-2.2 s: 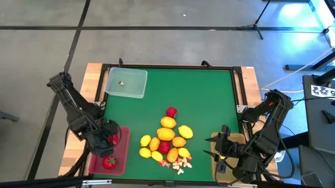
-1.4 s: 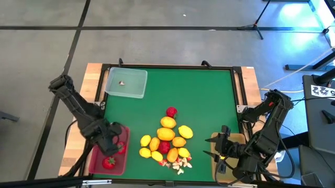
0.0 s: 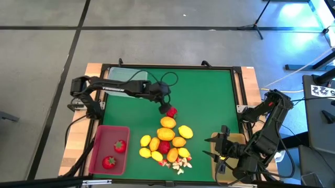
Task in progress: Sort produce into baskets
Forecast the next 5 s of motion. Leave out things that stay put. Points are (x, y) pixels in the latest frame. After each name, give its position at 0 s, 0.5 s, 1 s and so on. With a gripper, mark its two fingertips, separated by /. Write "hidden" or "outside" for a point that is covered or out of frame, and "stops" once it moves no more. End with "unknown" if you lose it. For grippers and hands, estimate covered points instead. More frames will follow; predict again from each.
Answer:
red tomato: (171, 112) (171, 112) (171, 112) (171, 111) (169, 110) (168, 110) (147, 121) (117, 143) (109, 147) (107, 145) (106, 143)
robot's left gripper: (166, 96)/(171, 107) (168, 102)/(173, 113) (170, 104)/(175, 114) (169, 108)/(174, 118) (173, 109)/(176, 116) (175, 106)/(177, 114) (149, 117)/(150, 127) (114, 138)/(117, 149) (103, 143)/(109, 153) (106, 135)/(112, 147) (128, 133)/(130, 145)

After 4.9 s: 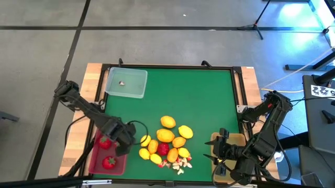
round red fruit: (163, 149) (163, 149) (163, 149) (163, 149) (163, 149) (163, 149) (164, 149) (166, 149) (168, 148) (169, 148) (159, 141)
robot's left gripper: (122, 133)/(125, 145) (154, 131)/(153, 144) (163, 132)/(160, 146) (165, 140)/(162, 153) (164, 145)/(161, 157) (163, 144)/(160, 157) (163, 143)/(160, 155) (164, 144)/(161, 156) (169, 142)/(166, 154) (169, 142)/(167, 152) (158, 135)/(156, 146)

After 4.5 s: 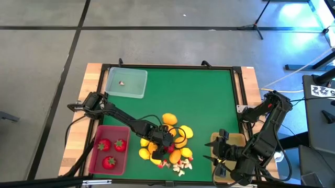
round red fruit: (169, 148) (159, 141) (131, 136) (111, 135) (109, 137) (110, 137) (110, 138) hidden hidden hidden (107, 135)
robot's left gripper: (169, 142)/(167, 152) (158, 135)/(156, 146) (124, 130)/(125, 141) (111, 127)/(114, 138) (108, 132)/(111, 142) (108, 132)/(112, 141) (108, 133)/(112, 146) (111, 132)/(118, 144) (113, 128)/(120, 140) (137, 119)/(144, 130) (158, 108)/(160, 121)
robot's right gripper: (204, 156)/(205, 145) (204, 156)/(205, 145) (202, 157)/(204, 147) (202, 156)/(203, 146) (201, 157)/(203, 146) (202, 157)/(203, 147) (202, 158)/(203, 148) (200, 153)/(202, 143) (197, 147)/(200, 137) (193, 141)/(196, 131) (197, 130)/(200, 121)

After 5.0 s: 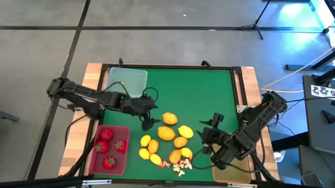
robot's left gripper: (158, 108)/(160, 121) (153, 109)/(154, 122) (150, 121)/(151, 134) (149, 124)/(151, 138) (148, 121)/(152, 134) (159, 141)/(157, 155) (168, 147)/(165, 161) (168, 128)/(166, 142) (169, 127)/(166, 141) (168, 129)/(165, 142) (169, 131)/(166, 142)
robot's right gripper: (197, 130)/(200, 121) (200, 131)/(204, 122) (196, 150)/(199, 142) (196, 158)/(199, 150) (195, 159)/(197, 151) (196, 159)/(198, 152) (196, 159)/(198, 151) (196, 158)/(197, 150) (207, 137)/(208, 128) (215, 118)/(217, 110) (214, 119)/(216, 111)

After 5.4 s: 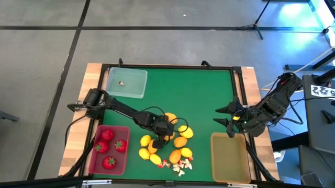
large yellow lemon: (166, 134) (178, 130) (191, 126) (203, 123) (213, 127) (222, 132) (224, 134) (225, 136) (225, 140) (230, 163) (231, 172)
robot's left gripper: (168, 130)/(166, 141) (185, 128)/(183, 141) (197, 118)/(196, 131) (208, 119)/(208, 131) (221, 127)/(221, 139) (228, 128)/(227, 141) (230, 131)/(229, 144) (231, 132)/(230, 145) (230, 130)/(230, 145) (223, 130)/(221, 144) (188, 110)/(186, 124)
robot's right gripper: (214, 119)/(216, 111) (215, 109)/(219, 101) (224, 99)/(227, 92) (226, 95)/(230, 88) (226, 96)/(230, 88) (226, 96)/(229, 89) (226, 96)/(229, 89) (226, 96)/(229, 89) (226, 96)/(229, 89) (226, 100)/(229, 92) (225, 102)/(228, 94)

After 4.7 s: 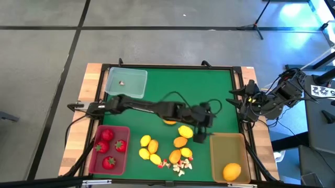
orange-yellow lemon: (170, 119) (170, 119) hidden (172, 119) (177, 121) (182, 112) (191, 110) (198, 120) (201, 126) (206, 127) (211, 128)
robot's left gripper: (215, 119)/(212, 135) (175, 111)/(173, 124) (171, 114)/(168, 125) (170, 114)/(167, 124) (179, 117)/(177, 127) (178, 110)/(176, 119) (191, 100)/(190, 110) (199, 124)/(197, 136) (201, 117)/(200, 129) (205, 124)/(204, 135) (213, 122)/(213, 134)
robot's right gripper: (226, 100)/(229, 92) (225, 102)/(228, 94) (226, 103)/(228, 95) (226, 103)/(228, 95) (226, 104)/(228, 96) (224, 105)/(227, 99) (222, 106)/(225, 99) (219, 108)/(222, 100) (219, 108)/(222, 100) (215, 111)/(218, 103) (214, 112)/(217, 104)

